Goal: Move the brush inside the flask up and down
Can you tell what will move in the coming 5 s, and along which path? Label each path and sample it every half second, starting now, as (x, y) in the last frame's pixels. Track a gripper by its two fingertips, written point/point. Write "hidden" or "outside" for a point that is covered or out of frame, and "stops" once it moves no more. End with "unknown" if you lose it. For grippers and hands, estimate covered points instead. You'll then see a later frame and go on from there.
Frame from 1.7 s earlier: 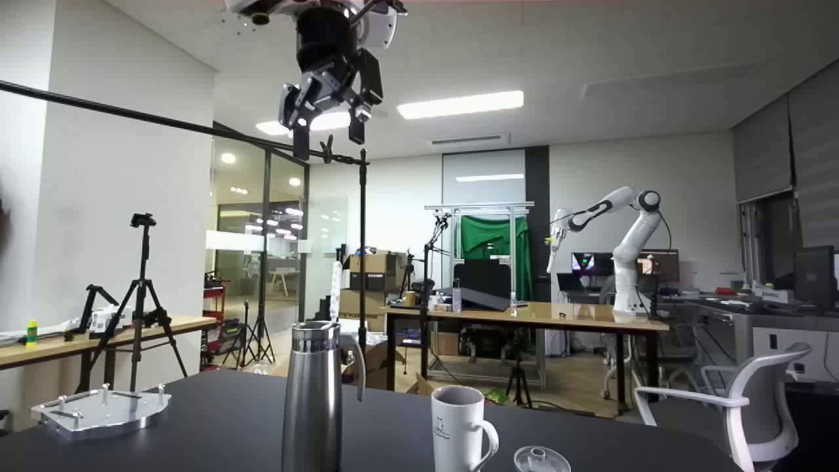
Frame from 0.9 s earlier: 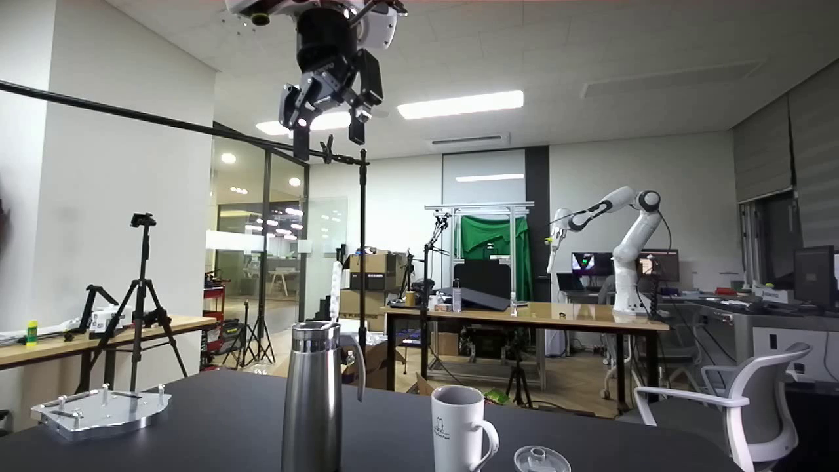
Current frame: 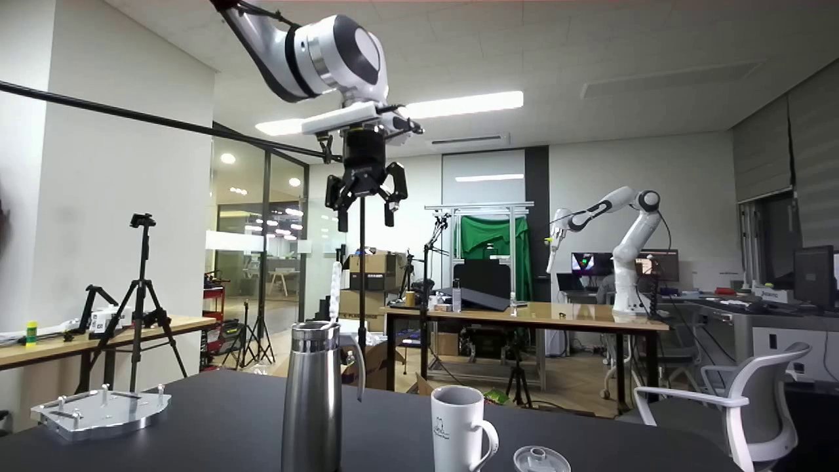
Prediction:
white bottle brush: (326, 338) (326, 338) (326, 338) (326, 338) (327, 338) (328, 335) (329, 319) (331, 292) (345, 318) (355, 315) (359, 287)
steel flask with handle: (317, 401) (317, 401) (317, 401) (317, 401) (317, 401) (318, 402) (322, 404) (327, 403) (343, 401) (360, 398) (365, 398)
gripper: (389, 226)/(346, 231) (358, 241)/(314, 246) (362, 266)/(320, 270) (356, 276)/(323, 279) (340, 283)/(329, 283) (346, 278)/(339, 278) (344, 259)/(336, 259) (343, 218)/(335, 218) (357, 264)/(349, 264) (362, 257)/(354, 258) (363, 214)/(355, 215)

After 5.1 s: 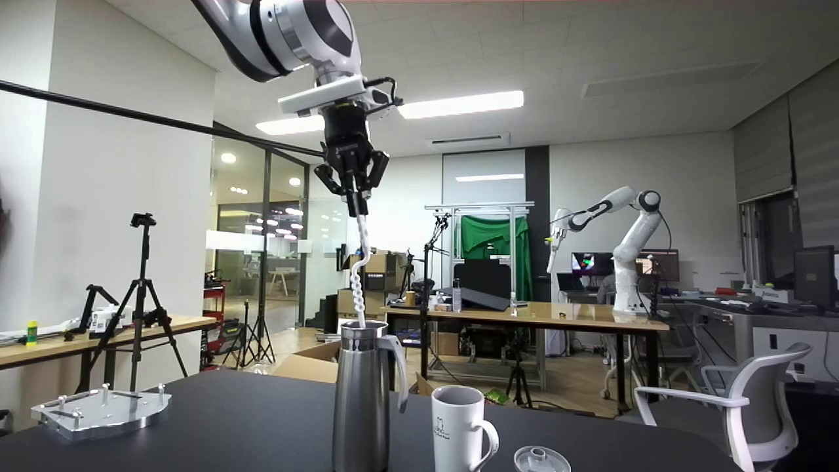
white bottle brush: (359, 283) (362, 325) (363, 299) (371, 298) (375, 332) (375, 307) (380, 333) (387, 313) (390, 300) (391, 326) (391, 337)
steel flask with handle: (364, 399) (371, 399) (372, 399) (373, 399) (374, 399) (374, 399) (378, 401) (390, 404) (396, 407) stops
gripper: (364, 215)/(356, 217) (366, 263)/(358, 264) (368, 239)/(360, 240) (380, 224)/(372, 225) (383, 279)/(375, 279) (386, 226)/(379, 227) (390, 265)/(382, 266) (394, 259)/(387, 260) (396, 222)/(388, 224) (395, 287)/(388, 288) (396, 268)/(388, 269)

